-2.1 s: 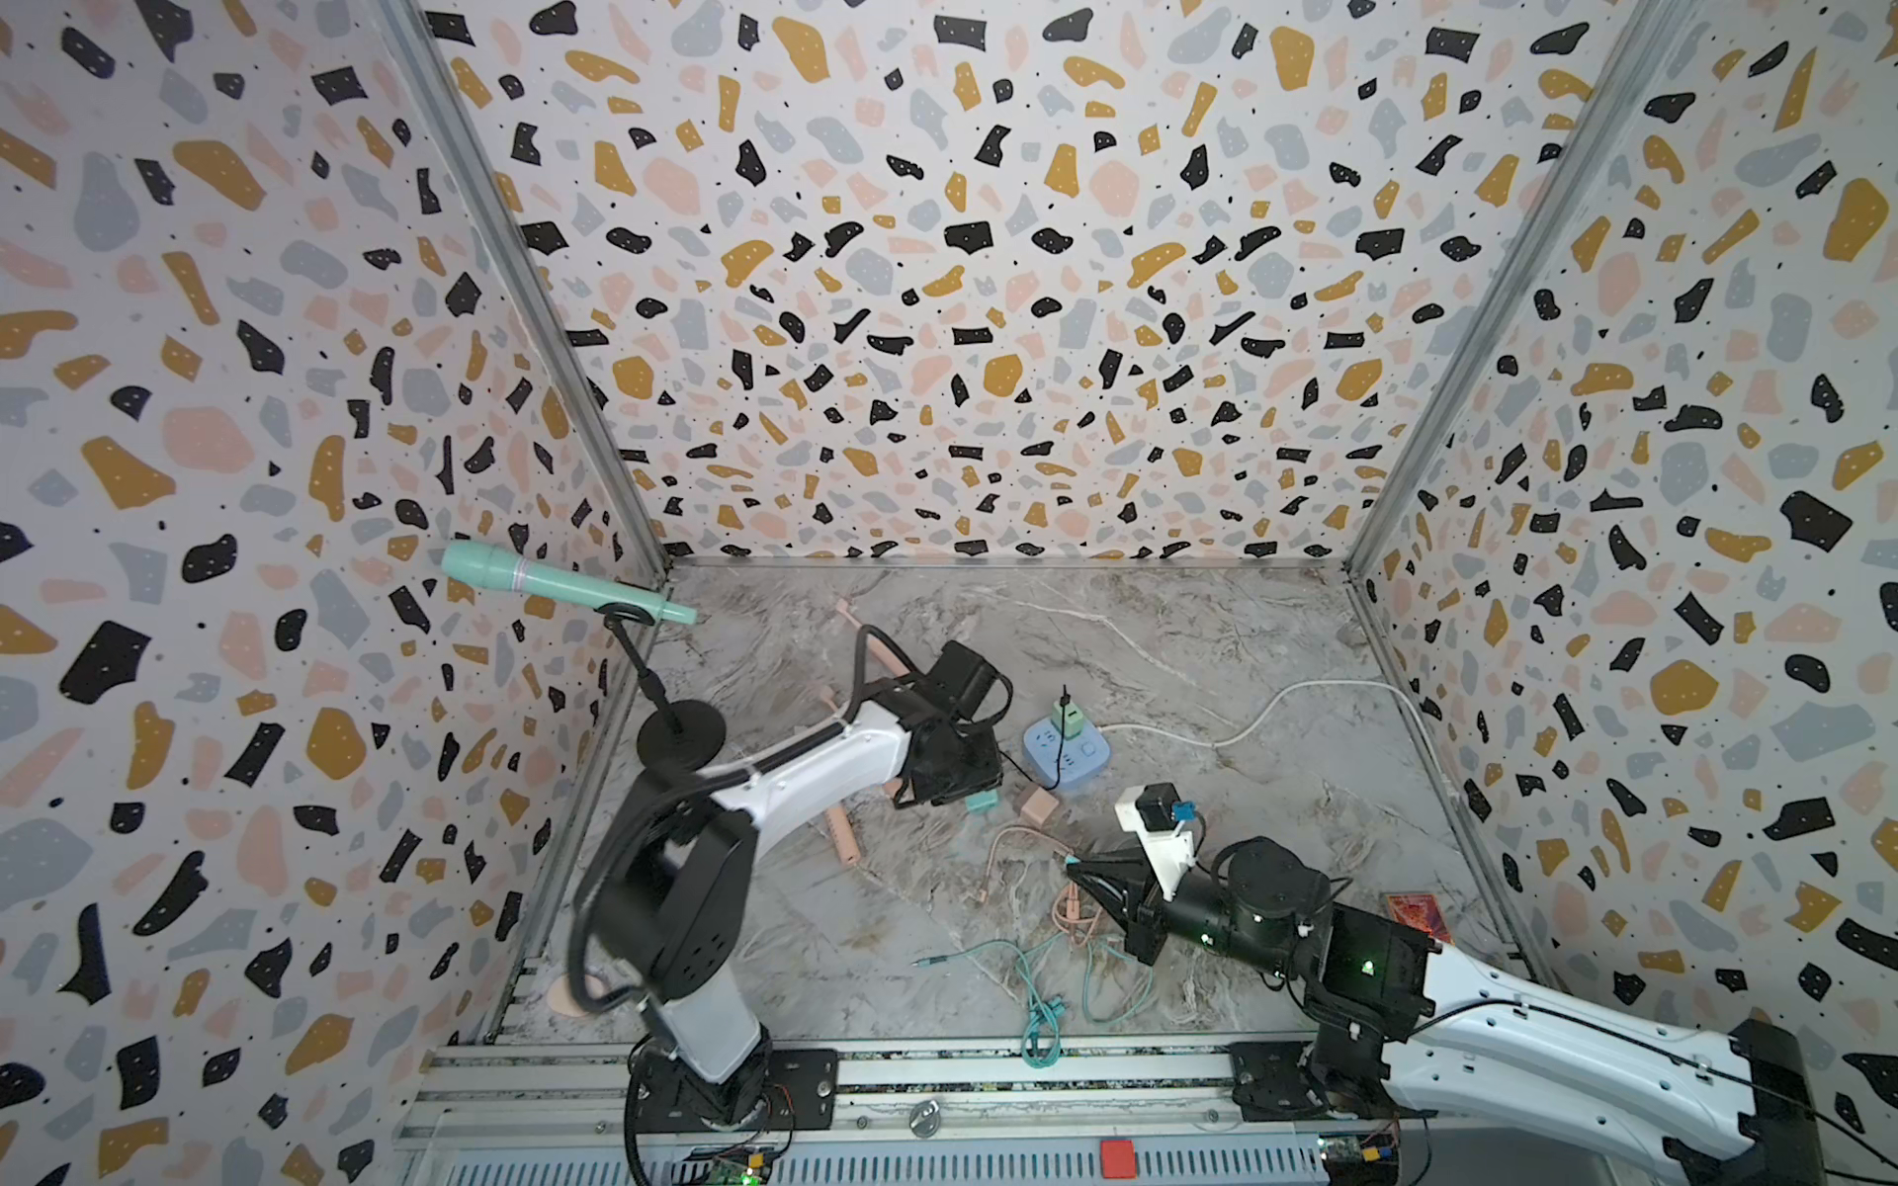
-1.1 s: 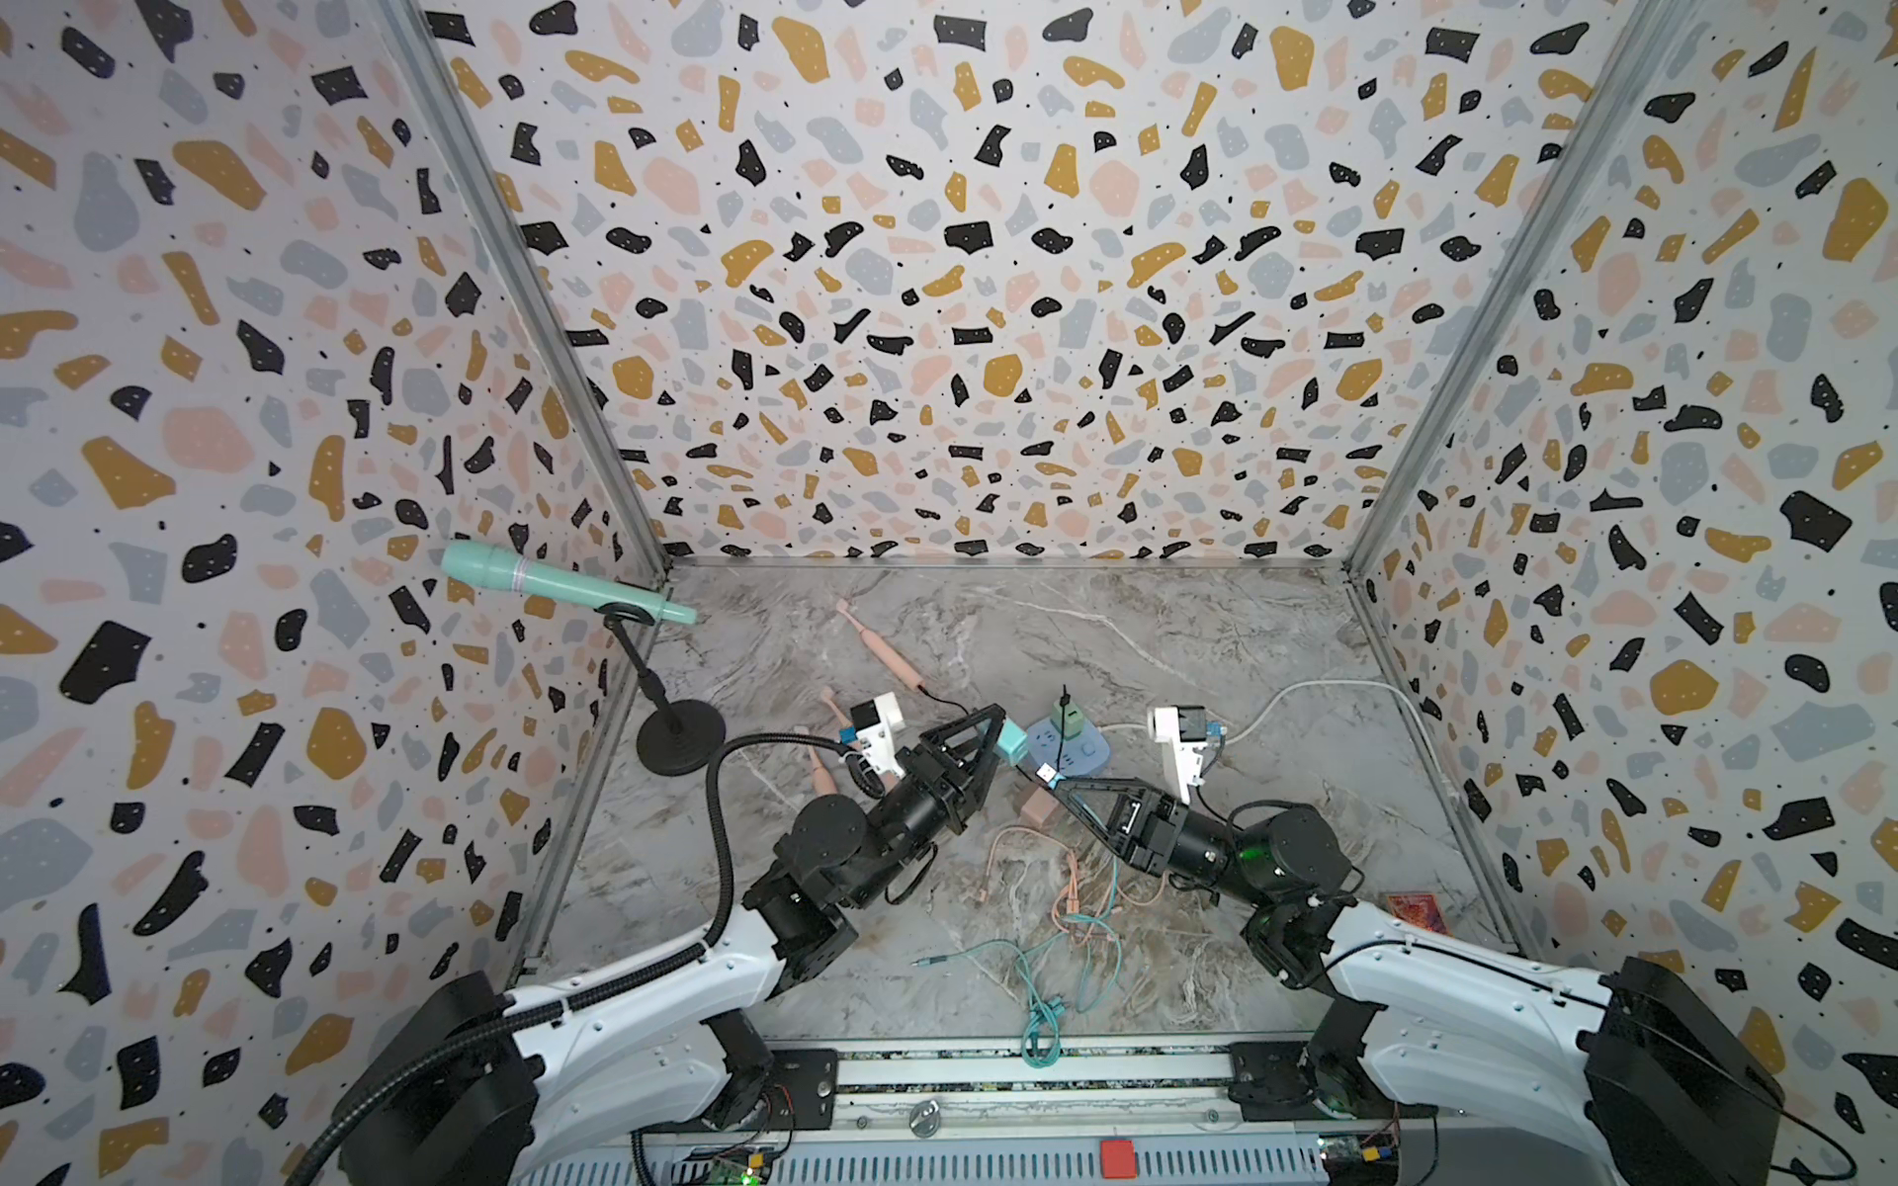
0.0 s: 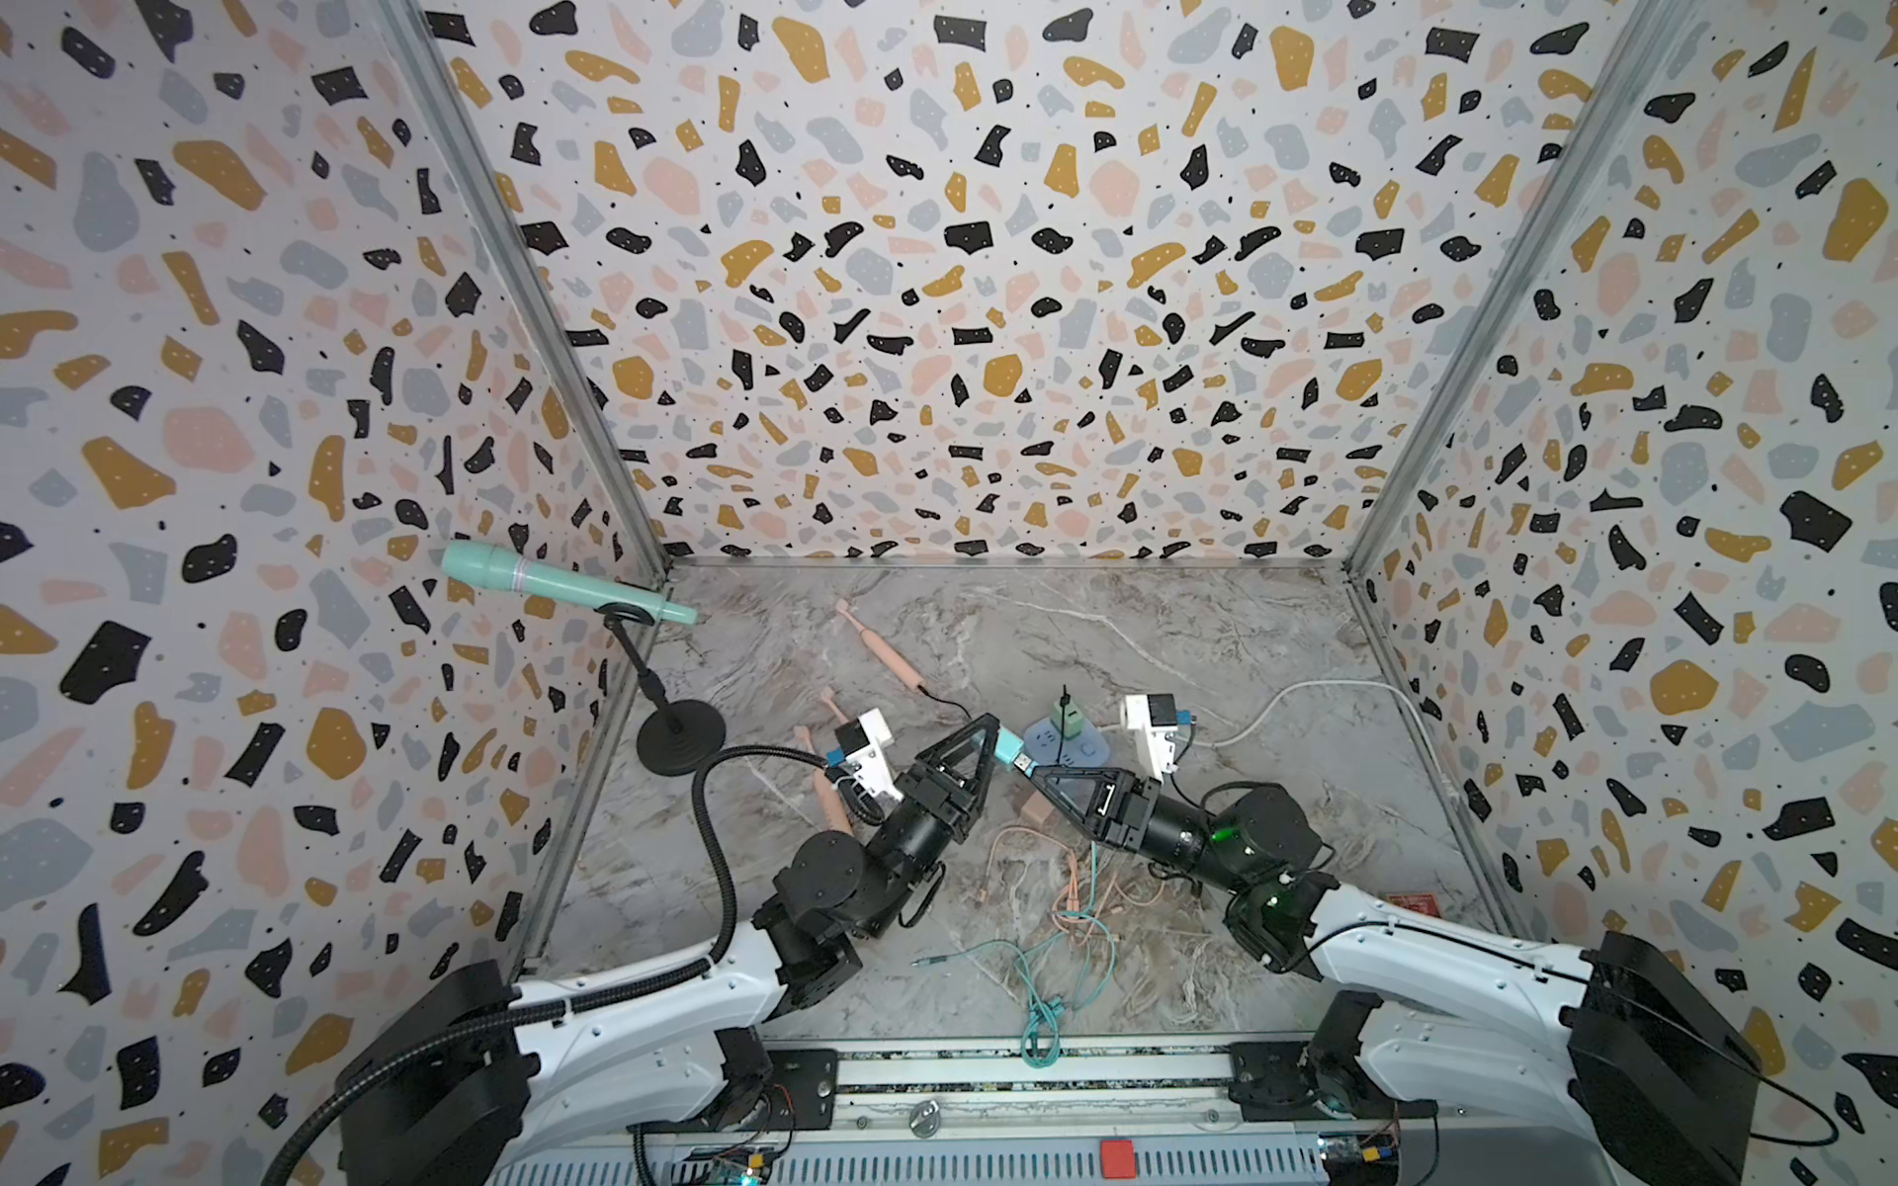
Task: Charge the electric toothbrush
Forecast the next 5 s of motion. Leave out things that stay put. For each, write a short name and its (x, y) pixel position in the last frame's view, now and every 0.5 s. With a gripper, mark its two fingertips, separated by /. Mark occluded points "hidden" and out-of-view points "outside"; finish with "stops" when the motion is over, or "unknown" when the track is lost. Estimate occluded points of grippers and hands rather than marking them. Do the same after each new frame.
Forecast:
robot's left gripper: (996, 735)/(995, 723) (996, 736)/(996, 725) (997, 738)/(998, 727) (999, 739)/(1001, 729) (1001, 737)/(1000, 727) (1002, 739)/(1001, 731) (1004, 738)/(1004, 730) (1006, 734)/(1006, 727) (998, 767)/(1002, 756) (978, 772)/(980, 755) (977, 773)/(975, 754)
robot's right gripper: (1035, 771)/(1034, 771) (1033, 773)/(1033, 773) (1035, 776)/(1035, 776) (1040, 774)/(1039, 774) (1041, 769)/(1040, 769) (1037, 766)/(1037, 767) (1034, 764)/(1033, 764) (1035, 760)/(1034, 760) (1061, 774)/(1066, 767) (1026, 835)/(1061, 787) (982, 819)/(1022, 763)

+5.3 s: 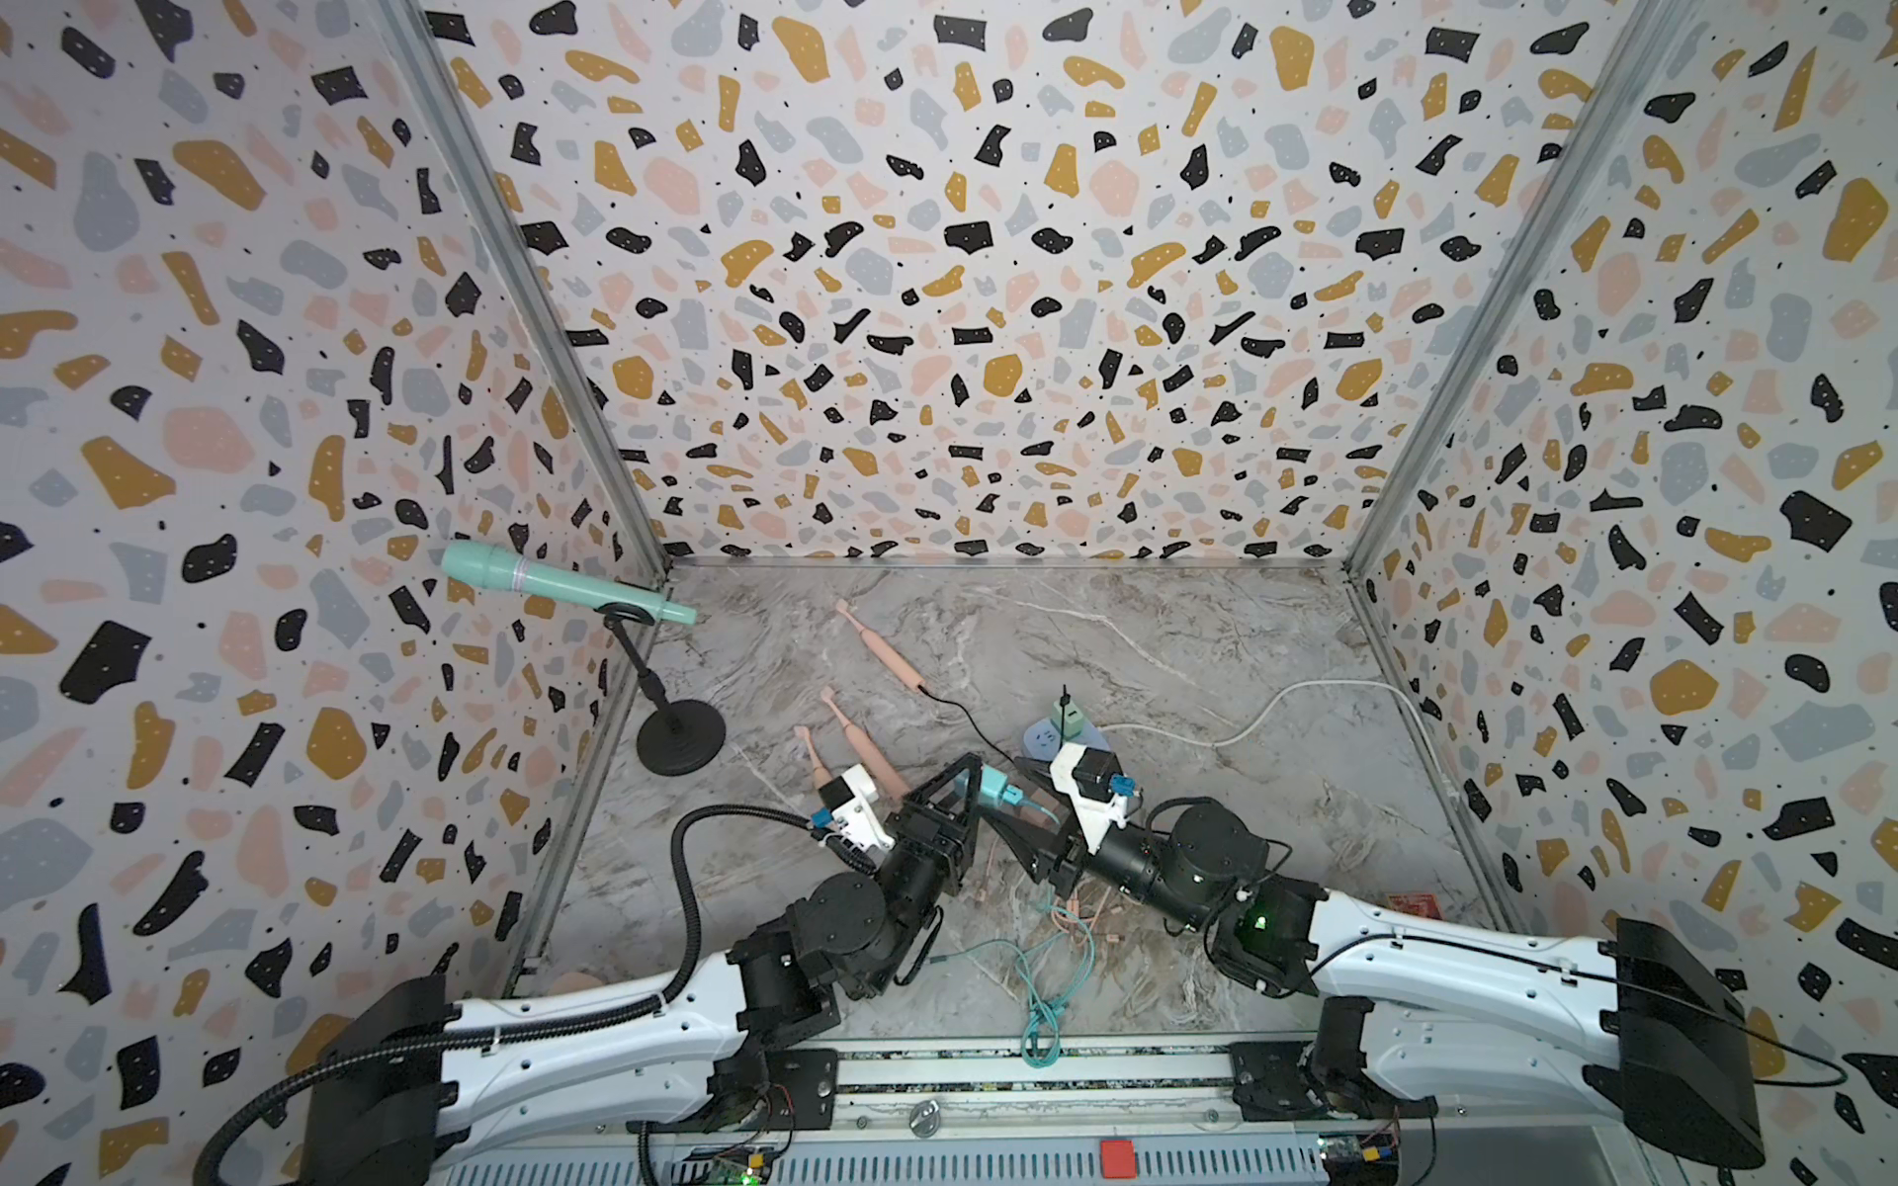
teal charger plug: (996, 786) (998, 784) (999, 783) (1020, 697) hidden hidden hidden hidden hidden (1072, 732) (1074, 732)
teal charging cable: (1038, 967) (1036, 964) (1035, 961) (1029, 940) stops
robot's left gripper: (979, 780)/(977, 762) (980, 780)/(978, 761) (983, 779)/(981, 760) (915, 740)/(932, 692) (844, 781)/(898, 737) (814, 784)/(872, 743) (814, 791)/(872, 751) (815, 794)/(875, 755) stops
robot's right gripper: (985, 806)/(1015, 762) (984, 805)/(1004, 773) (985, 801)/(998, 780) (1017, 712)/(1033, 699) (994, 691)/(1010, 681) (1039, 725)/(1054, 714) (1048, 726)/(1063, 715) stops

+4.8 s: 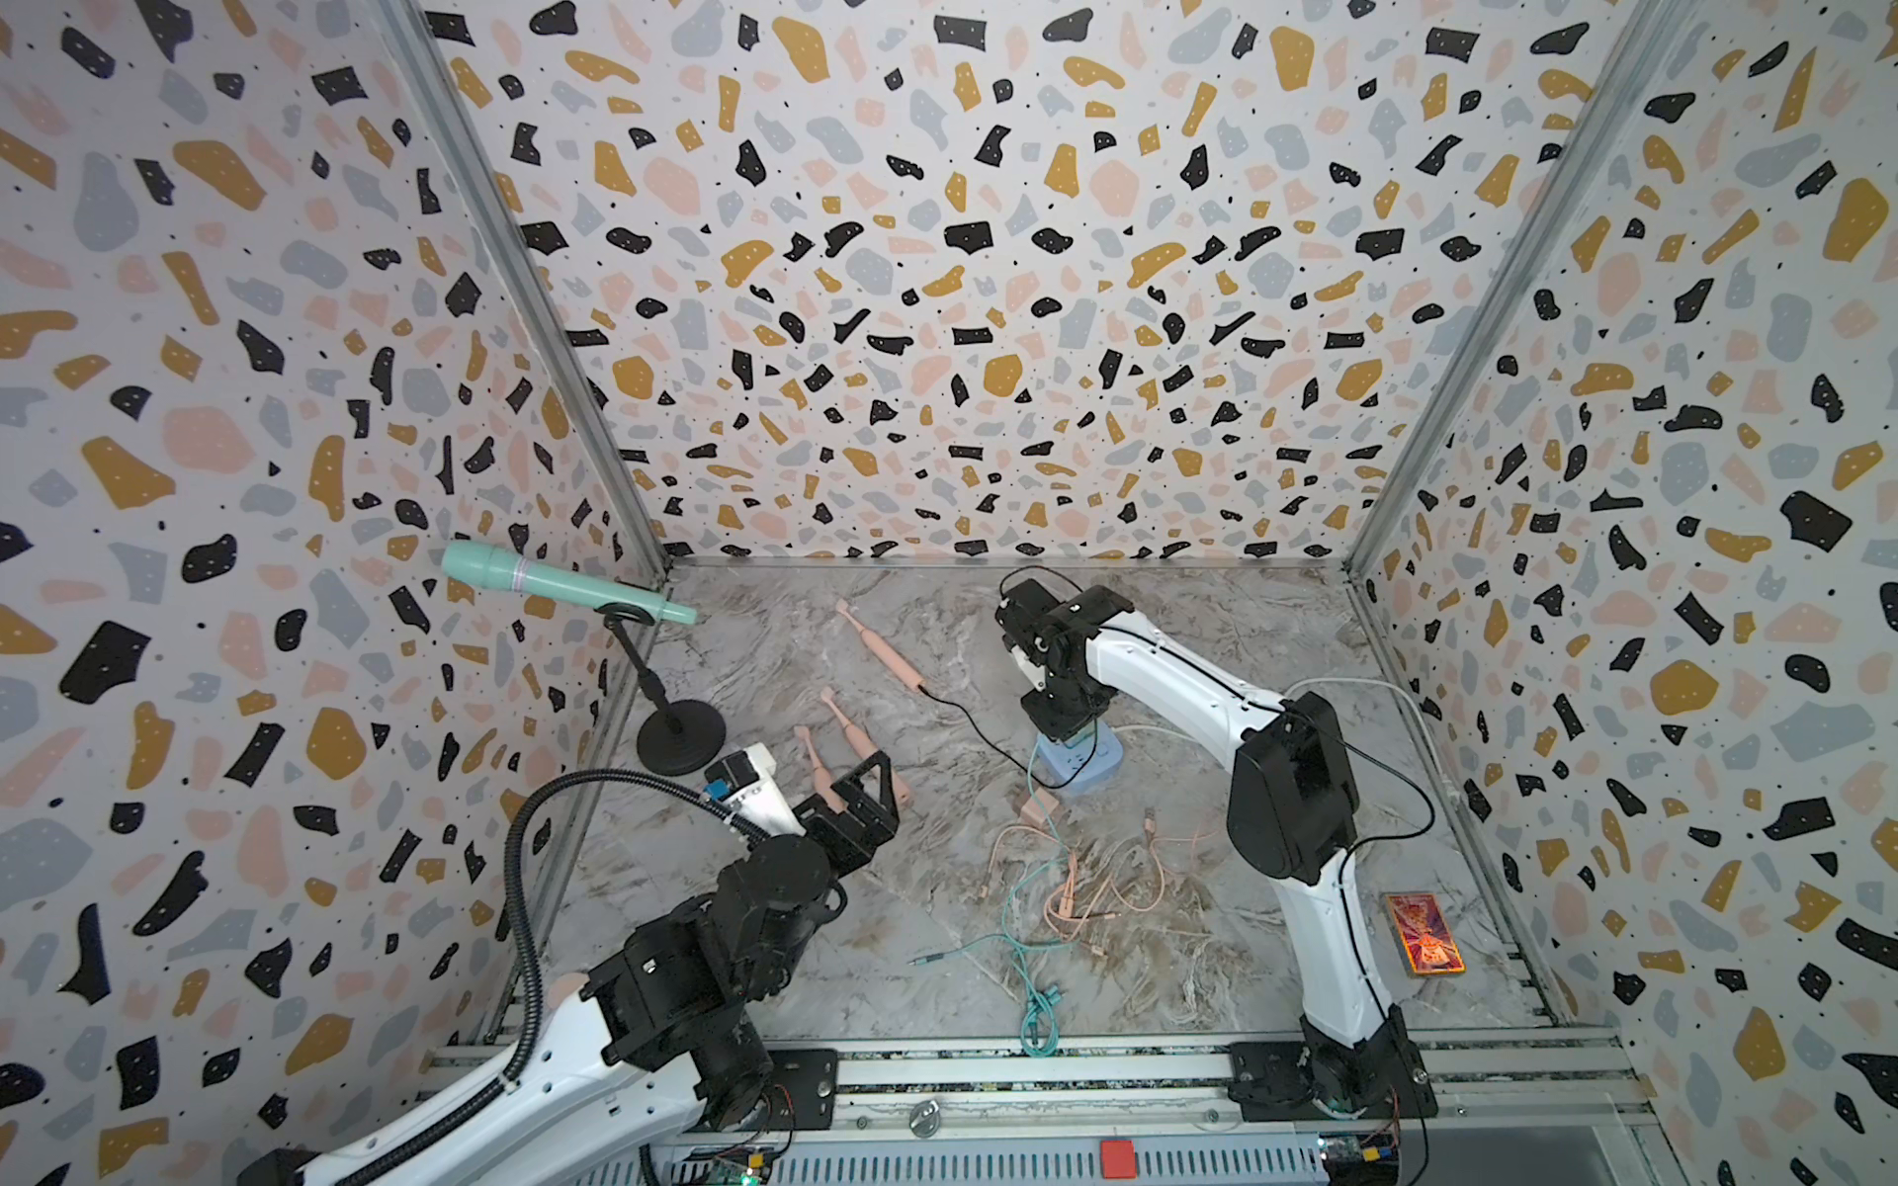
robot's left gripper: (822, 796)/(883, 758) (828, 798)/(889, 761) (834, 800)/(895, 763) (844, 802)/(906, 766) (855, 799)/(918, 763) (848, 795)/(913, 760) (800, 793)/(862, 751) (776, 808)/(833, 760) (743, 824)/(791, 768) stops
robot's right gripper: (1060, 731)/(1075, 720) (1058, 729)/(1073, 718) (1057, 729)/(1072, 718) (1052, 731)/(1067, 721) (1033, 730)/(1077, 699) (1014, 680)/(1057, 653) (976, 877)/(1003, 835) (959, 967)/(969, 925) (938, 977)/(940, 948) (932, 962)/(933, 950) (928, 956)/(929, 951)

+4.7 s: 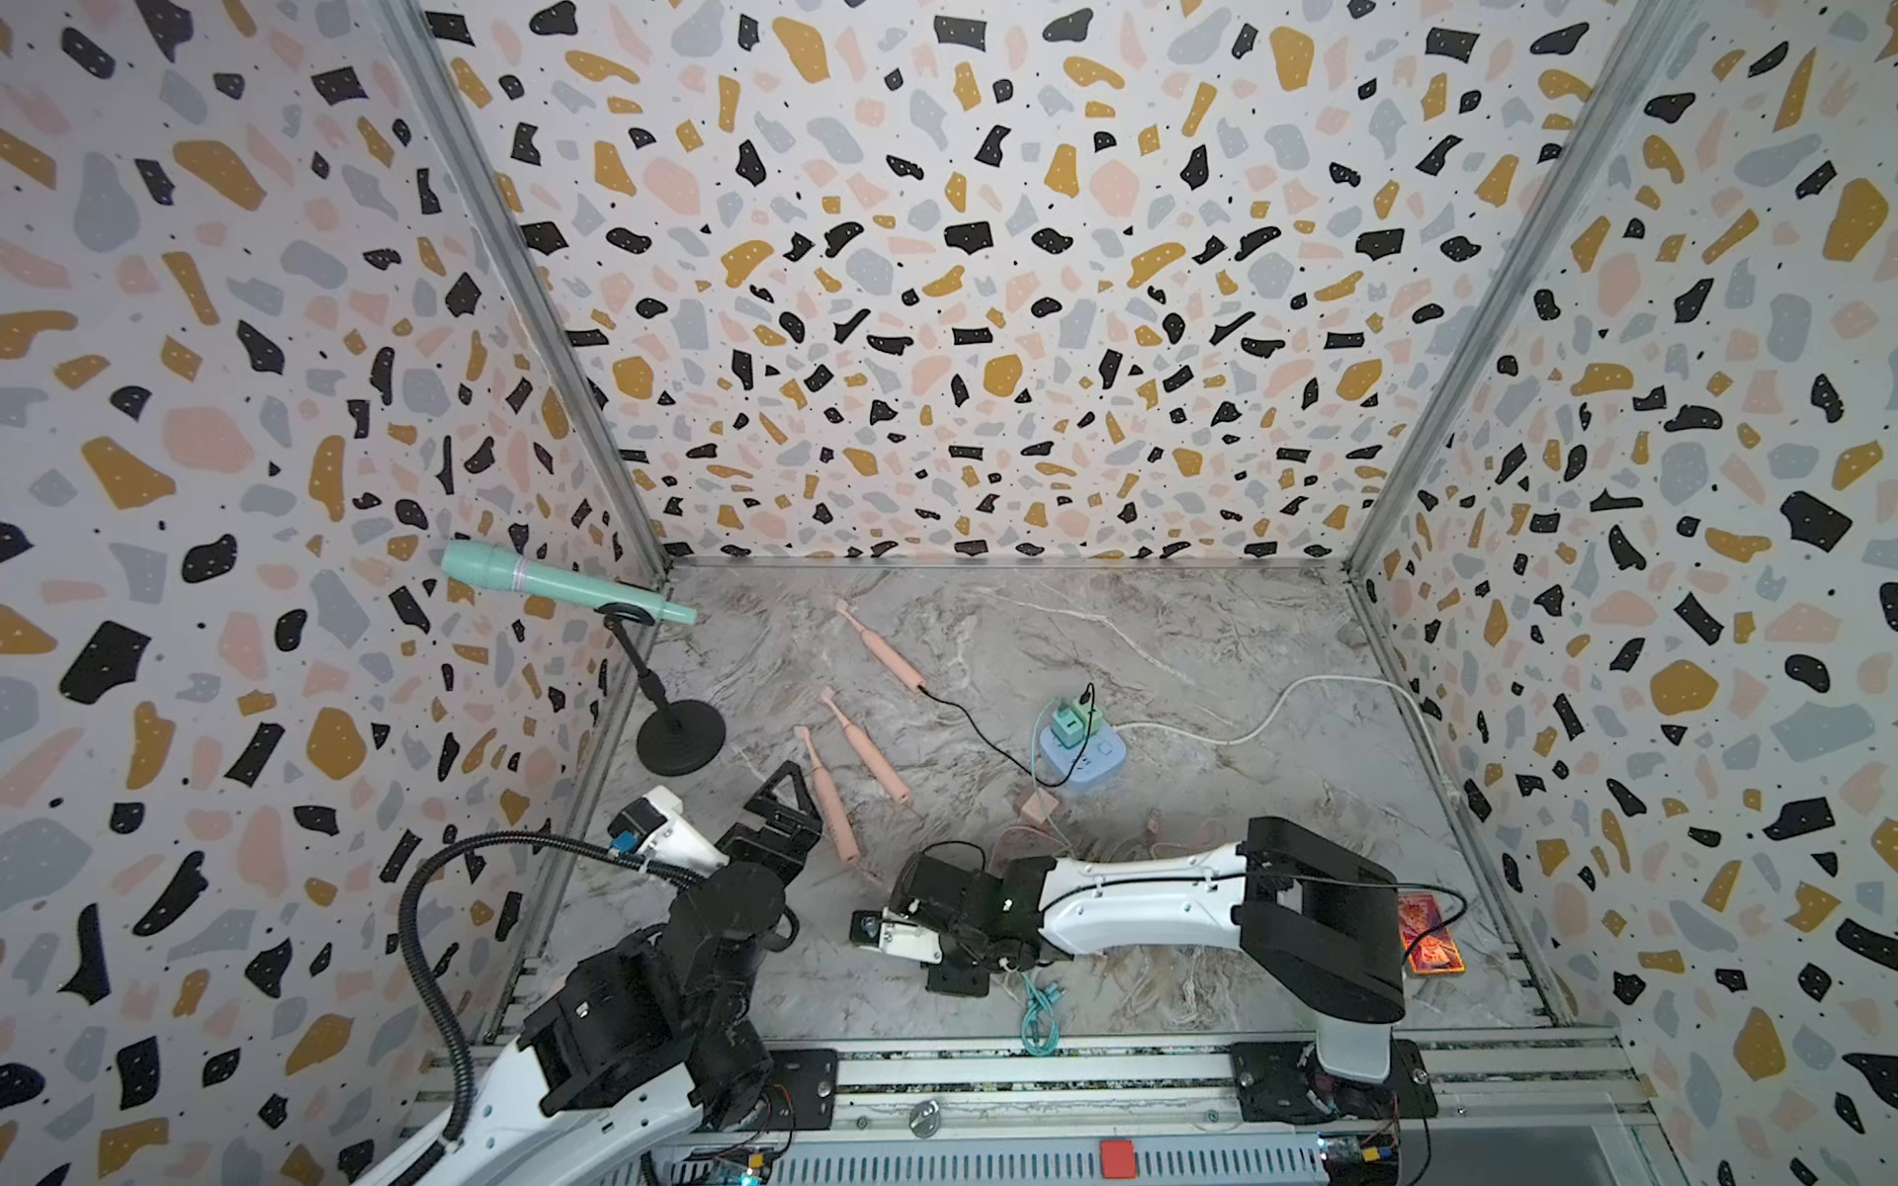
pink electric toothbrush: (866, 747) (866, 747) (866, 747) (866, 747) (866, 747) (869, 744) (869, 747) (876, 754) (884, 762) (899, 725) (910, 729)
robot's left gripper: (745, 824)/(795, 768) (758, 822)/(810, 767) (785, 810)/(843, 754) (846, 764)/(898, 723) (852, 771)/(890, 741) (861, 759)/(887, 742) (857, 761)/(879, 750) (864, 760)/(876, 755) (883, 767)/(896, 760) (906, 730)/(914, 719) (913, 734)/(919, 724)
robot's right gripper: (930, 960)/(931, 950) (927, 953)/(928, 951) (959, 870)/(960, 867) (967, 890)/(968, 887) (967, 891)/(968, 889) (962, 907)/(963, 904) (966, 905)/(967, 903) (967, 903)/(968, 900) (966, 895)/(968, 893) (975, 888)/(975, 886) (972, 863)/(973, 862)

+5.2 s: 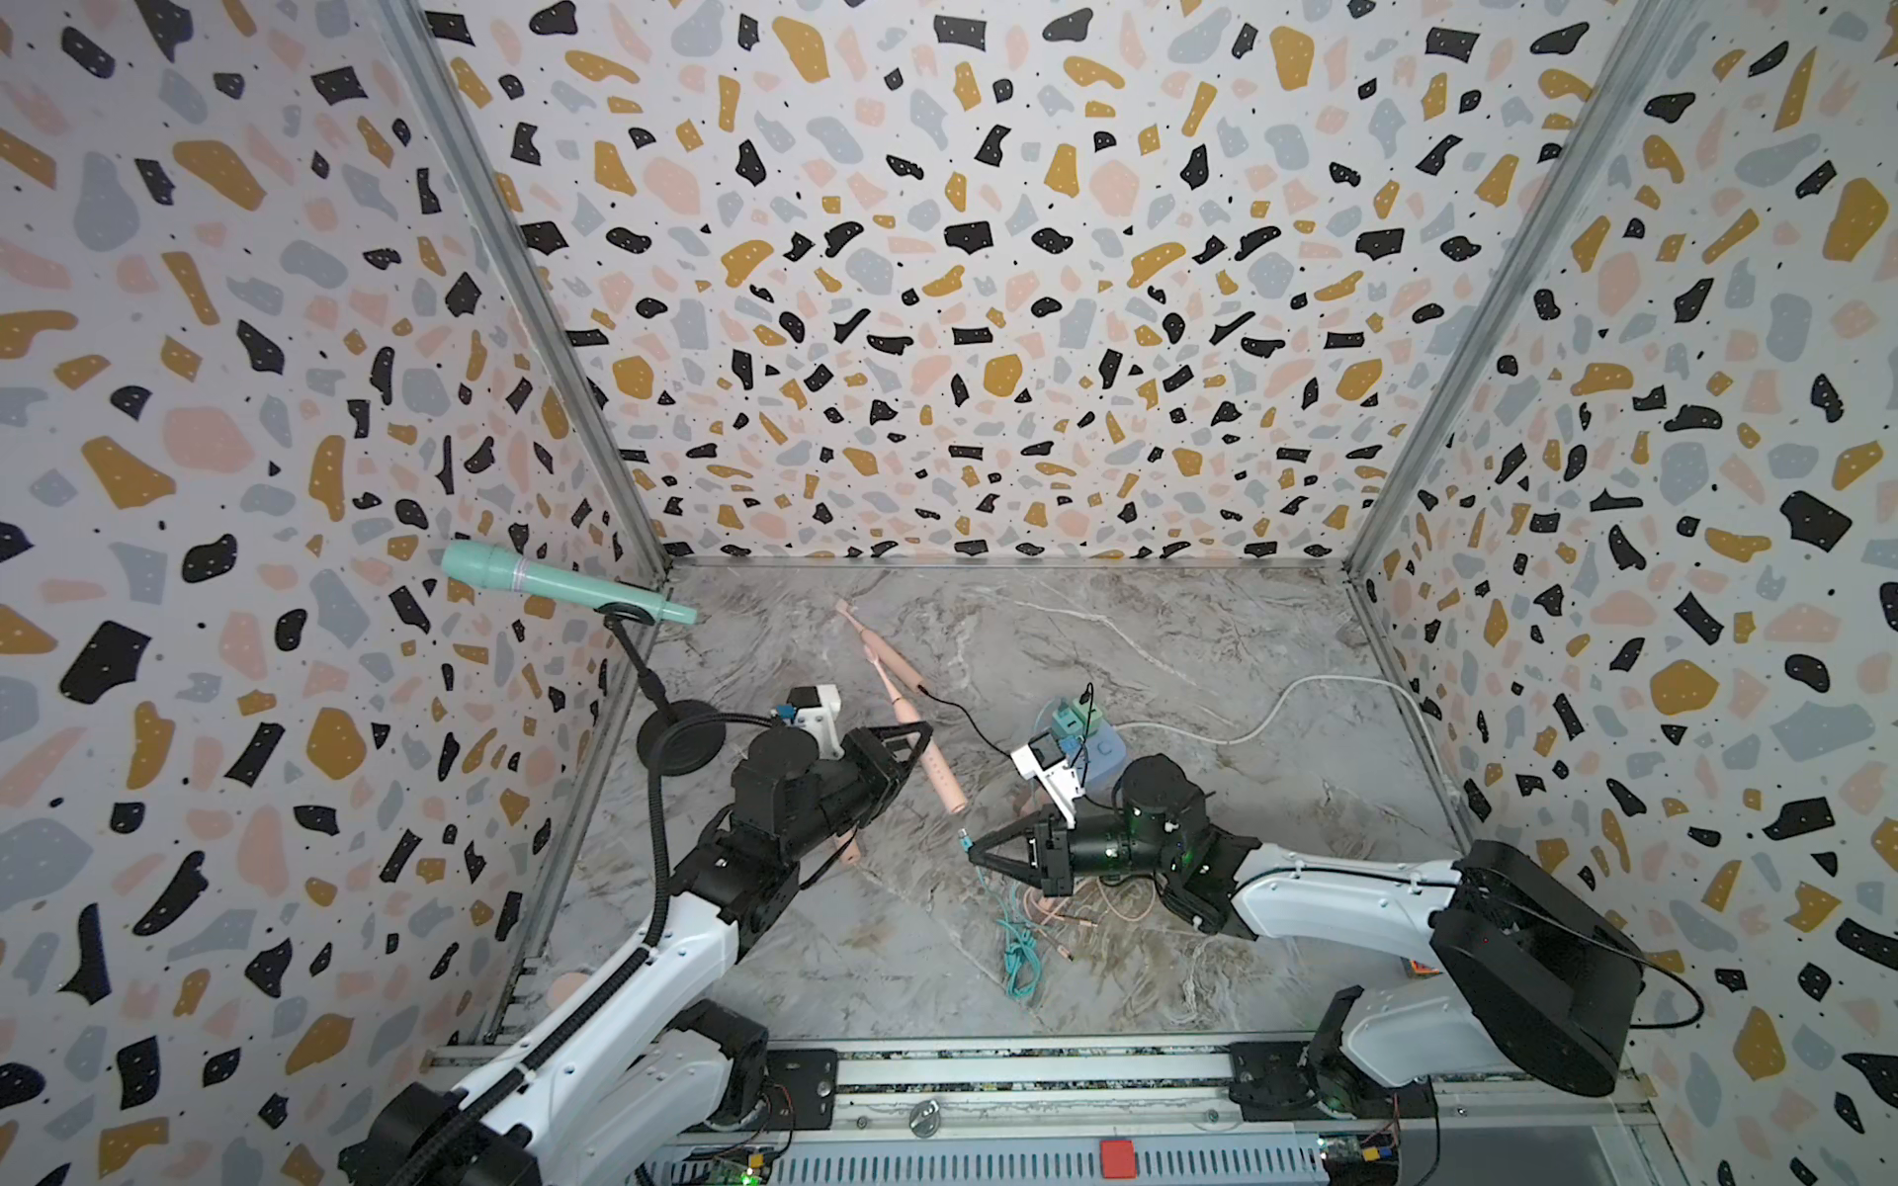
pink electric toothbrush: (916, 735) (916, 740) (919, 742) (926, 745) (931, 747) (946, 756) (952, 765) (954, 769) (956, 774) (961, 777) (946, 695)
robot's left gripper: (921, 742)/(927, 732) (920, 745)/(926, 736) (923, 750)/(930, 741) (930, 752)/(936, 744) (936, 752)/(943, 745) (947, 759)/(955, 753) (952, 772)/(959, 765) (958, 773)/(965, 767) (964, 779)/(971, 773) (963, 779)/(970, 773) (947, 705)/(956, 697)
robot's right gripper: (971, 854)/(971, 853) (975, 840)/(975, 839) (973, 842)/(974, 841) (971, 844)/(972, 843) (980, 841)/(980, 840) (994, 845)/(994, 844) (1002, 853)/(1003, 852) (1007, 853)/(1007, 853) (1011, 858)/(1011, 857) (1014, 850)/(1016, 847) (1071, 776)/(1094, 764)

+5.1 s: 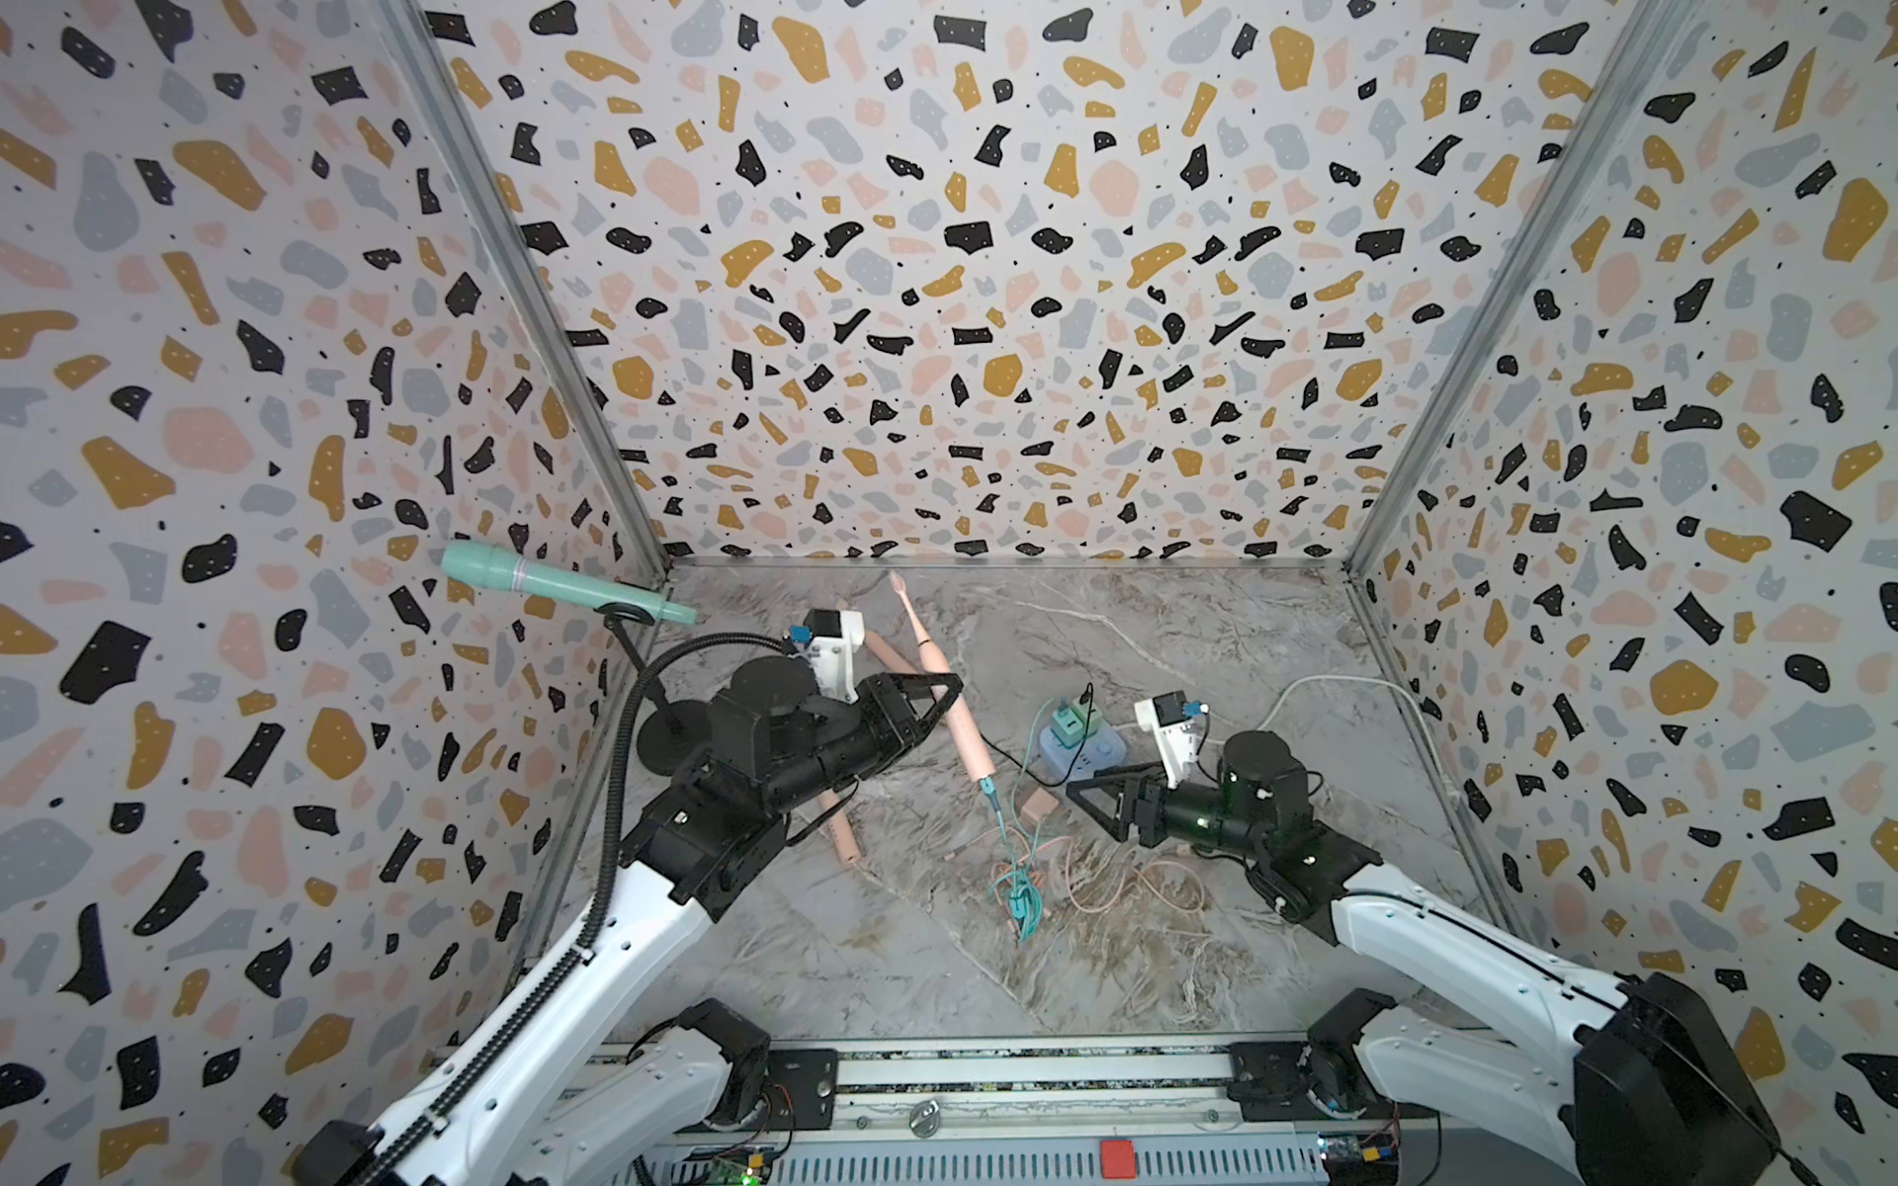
teal charging cable: (1023, 878) (999, 869) (1001, 857) (1002, 848) (1001, 845) (994, 829) (984, 808) (976, 795) (967, 780) (958, 768) (955, 759)
pink electric toothbrush: (943, 679) (928, 676) (927, 661) (924, 649) (920, 645) (893, 628) (848, 604) (813, 595) (790, 586) stops
pink charging cable: (1097, 884) (1097, 884) (1097, 884) (1095, 883) (1086, 876) (1097, 867) (1127, 847) (1172, 813) (1189, 789) (1153, 784) (1136, 783)
robot's left gripper: (948, 693)/(957, 685) (930, 690)/(940, 681) (925, 669)/(935, 661) (924, 662)/(934, 653) (921, 657)/(930, 648) (904, 652)/(915, 642) (843, 621)/(853, 611) (797, 580)/(809, 569) (792, 599)/(804, 588) (801, 589)/(812, 578) (787, 584)/(798, 574)
robot's right gripper: (1067, 791)/(1092, 781) (1052, 873)/(1081, 851) (1063, 872)/(1063, 871) (1055, 865)/(1076, 849) (1049, 853)/(1055, 848) (1079, 821)/(1080, 821) (1147, 779)/(1148, 778) (1226, 749)/(1228, 749) (1295, 721)/(1296, 721) (1121, 754)/(1122, 754) (1177, 728)/(1178, 728)

